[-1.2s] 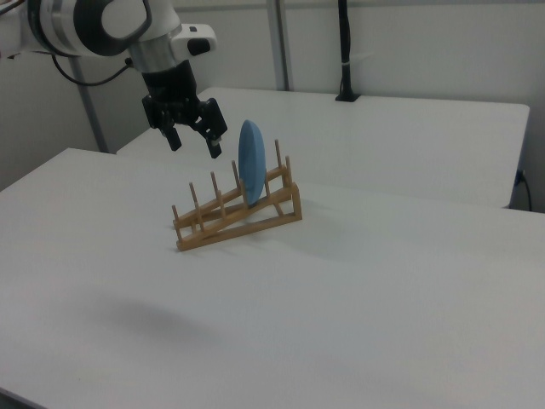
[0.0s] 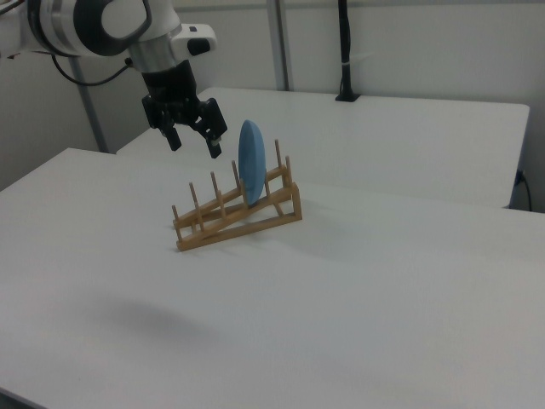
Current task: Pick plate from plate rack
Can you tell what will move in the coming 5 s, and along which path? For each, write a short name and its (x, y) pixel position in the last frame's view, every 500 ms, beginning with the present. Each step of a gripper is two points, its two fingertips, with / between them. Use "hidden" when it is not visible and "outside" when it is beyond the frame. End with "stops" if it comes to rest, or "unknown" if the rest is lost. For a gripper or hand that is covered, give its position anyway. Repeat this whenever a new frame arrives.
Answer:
blue plate: (252, 163) (252, 163) (252, 163) (252, 163) (252, 163) (252, 163) (251, 158) (251, 154) (252, 144) (248, 133) (203, 168)
gripper: (214, 154)/(178, 148) (214, 155)/(177, 149) (216, 154)/(176, 151) (234, 135)/(192, 140) (262, 113)/(225, 120) (266, 138)/(239, 140) (262, 147)/(243, 147) (260, 150)/(250, 150) (261, 148)/(259, 148) (265, 121)/(263, 120) (237, 148)/(234, 148)

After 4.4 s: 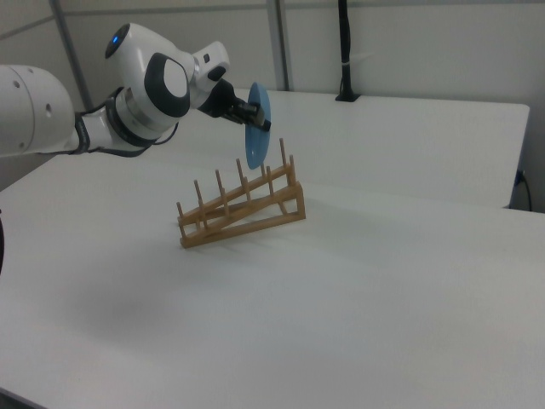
blue plate: (258, 125) (213, 160) (169, 196) (167, 239) (168, 276) (176, 285) (184, 294) stops
gripper: (266, 127)/(264, 127) (246, 139)/(243, 139) (208, 193)/(205, 192) (202, 255)/(198, 254) (214, 279)/(211, 278) (223, 291)/(220, 290) (230, 297)/(221, 294) (250, 273)/(212, 259) (224, 199)/(190, 180) (179, 166)/(149, 146) (209, 153)/(172, 141)

